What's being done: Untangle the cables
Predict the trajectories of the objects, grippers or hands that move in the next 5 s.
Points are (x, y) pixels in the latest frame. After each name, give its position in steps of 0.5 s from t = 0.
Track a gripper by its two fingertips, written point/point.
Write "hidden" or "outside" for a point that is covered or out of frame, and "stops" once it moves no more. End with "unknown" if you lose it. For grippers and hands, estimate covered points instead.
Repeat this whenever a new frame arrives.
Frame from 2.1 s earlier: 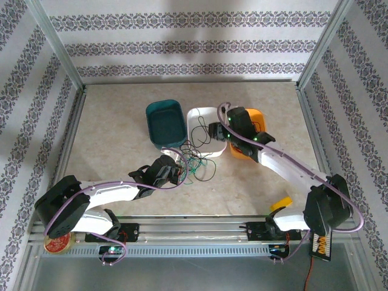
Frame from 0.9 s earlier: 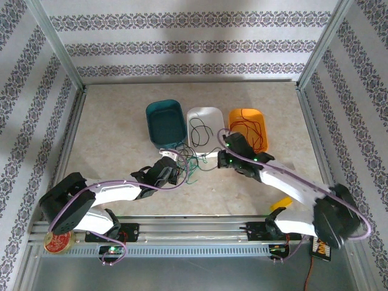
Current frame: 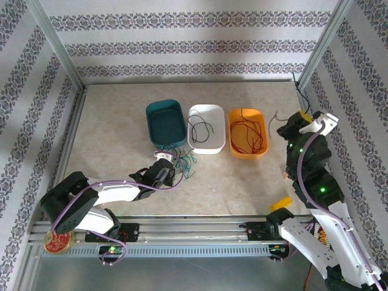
black cable: (292, 108) (250, 106) (222, 114) (207, 127) (207, 132) stops
black cable: (176, 159) (177, 159) (178, 159) (178, 159) (178, 159) (178, 159) (178, 159) (177, 161) (177, 165) (178, 167) (179, 167)
black cable: (170, 166) (170, 166) (169, 167) (168, 167) (165, 168) (162, 169) (162, 170) stops
green cable: (179, 165) (179, 166) (179, 168) (178, 169) (178, 169) (178, 169) (178, 169) (174, 173) stops
robot's left gripper: (169, 169)/(169, 169) (177, 171)/(181, 172) (173, 165)/(183, 168) (158, 156)/(176, 158) (149, 157)/(168, 156) (152, 154)/(166, 152) (161, 162)/(164, 162) (167, 159)/(167, 159) (167, 163)/(167, 163) stops
robot's right gripper: (298, 112)/(298, 112) (262, 88)/(262, 88) (223, 109)/(223, 109) (211, 128)/(212, 128) (211, 115)/(221, 116) (208, 137)/(218, 136) (199, 141)/(209, 139) (186, 148)/(194, 145) (176, 151)/(184, 148) (175, 153)/(184, 150) (177, 156)/(187, 153)

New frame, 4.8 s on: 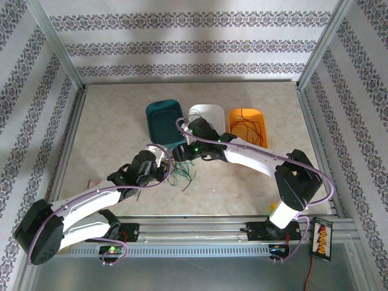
black cable: (178, 167) (179, 167) (179, 166) (179, 165) (182, 156) (194, 132) (206, 119) (205, 123) (202, 128) stops
robot's left gripper: (168, 164)/(169, 164) (170, 164)/(170, 164) (171, 164)/(171, 164) (172, 164)/(173, 164) (165, 159)/(181, 165) (162, 161)/(180, 167) (160, 162)/(178, 166) (146, 163)/(166, 163) (137, 165)/(157, 160) (124, 169)/(143, 161) (123, 169)/(142, 161)
robot's right gripper: (174, 155)/(184, 152) (178, 156)/(187, 154) (175, 158)/(184, 155) (171, 155)/(179, 154) (177, 149)/(177, 149) (196, 122)/(196, 122) (214, 106)/(214, 106) (206, 117)/(213, 118) (194, 128)/(203, 127) (172, 159)/(181, 156) (168, 157)/(177, 154)

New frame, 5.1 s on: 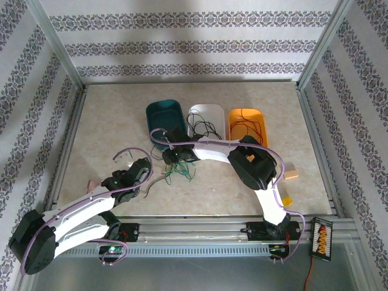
black cable: (159, 169) (164, 164) (175, 143) (196, 123) (200, 123) (204, 121) (210, 118) (209, 119) (206, 121) stops
robot's left gripper: (123, 169)/(143, 161) (128, 166)/(147, 159) (138, 163)/(157, 159) (140, 164)/(159, 161) (141, 163)/(161, 160) (141, 163)/(161, 160) (141, 163)/(161, 160) (141, 163)/(161, 160) (141, 163)/(161, 160) (146, 169)/(162, 168) (152, 178)/(164, 178)
robot's right gripper: (167, 158)/(175, 155) (174, 153)/(174, 153) (182, 122)/(182, 122) (214, 98)/(214, 98) (210, 113)/(211, 113) (221, 117)/(221, 117) (237, 104)/(237, 104) (216, 117)/(218, 117) (210, 124)/(221, 125) (221, 123)/(233, 124) (224, 130)/(236, 131)

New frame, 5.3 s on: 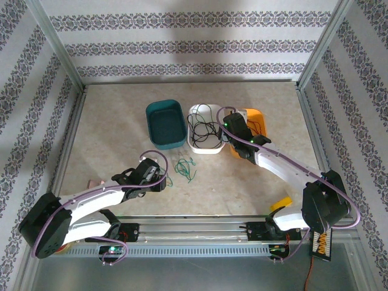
green cable: (166, 178) (164, 178) (163, 162) (164, 154) (169, 150) (181, 146) (177, 140) (172, 124) (165, 104) (165, 110) (166, 120)
robot's left gripper: (154, 181)/(163, 181) (157, 181)/(161, 181) (162, 167)/(162, 167) (165, 160)/(165, 160) (164, 157)/(164, 157) (166, 157)/(166, 157) (169, 156)/(169, 156) (158, 138)/(158, 138) (159, 121)/(159, 121) (157, 125)/(159, 123) (157, 129)/(170, 122)
robot's right gripper: (224, 129)/(236, 131) (215, 133)/(227, 134) (184, 157)/(193, 154) (171, 161)/(177, 159) (182, 152)/(182, 152) (211, 137)/(211, 137) (195, 140)/(195, 140) (215, 127)/(225, 129) (221, 132)/(231, 134) (222, 134)/(232, 136) (200, 156)/(209, 155)

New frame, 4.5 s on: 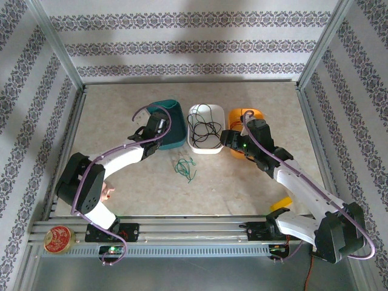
green cable: (165, 110) (166, 120) stops
green cable: (184, 170) (184, 170) (184, 170) (186, 175) (193, 176) (201, 171) (205, 170) (208, 171) (207, 172) (204, 170) (187, 170)
green cable: (186, 169) (186, 169) (186, 169) (189, 174) (198, 173) (206, 165) (207, 165) (208, 165) (211, 162) (225, 158) (245, 151)
robot's left gripper: (157, 125)/(159, 124) (157, 129)/(169, 122) (167, 152)/(183, 152) (169, 158)/(183, 161) (175, 163)/(188, 167) (178, 168)/(190, 172) (187, 169)/(199, 174) (197, 169)/(206, 174) (199, 174)/(199, 174) (187, 175)/(187, 175) (171, 171)/(171, 171)
robot's right gripper: (222, 134)/(232, 136) (200, 156)/(209, 155) (191, 166)/(200, 164) (197, 171)/(197, 171) (207, 156)/(207, 156) (216, 151)/(216, 151) (216, 152)/(216, 152) (216, 151)/(216, 151) (223, 148)/(223, 148) (245, 145)/(245, 145) (268, 146)/(268, 146)

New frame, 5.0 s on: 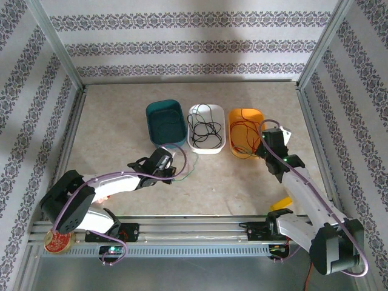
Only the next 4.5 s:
green cable: (187, 170) (173, 146) (166, 116) (166, 122) stops
green cable: (245, 151) (246, 149) (242, 149) (242, 149) (223, 139) (199, 133) (176, 127) (166, 124) stops
robot's left gripper: (171, 171)/(171, 171) (172, 158)/(172, 158) (151, 126)/(151, 126) (145, 127)/(159, 120) (159, 129)/(176, 125) (124, 148)/(141, 139) (114, 155)/(133, 144) (116, 154)/(135, 144) (102, 159)/(124, 149) (88, 164)/(108, 152)
robot's right gripper: (269, 146)/(269, 146) (271, 143)/(271, 143) (256, 139)/(256, 139) (255, 137)/(255, 137) (244, 127)/(244, 127) (208, 119)/(208, 119) (180, 105)/(182, 105) (185, 118)/(193, 120) (251, 125)/(264, 128) (264, 146)/(287, 152)

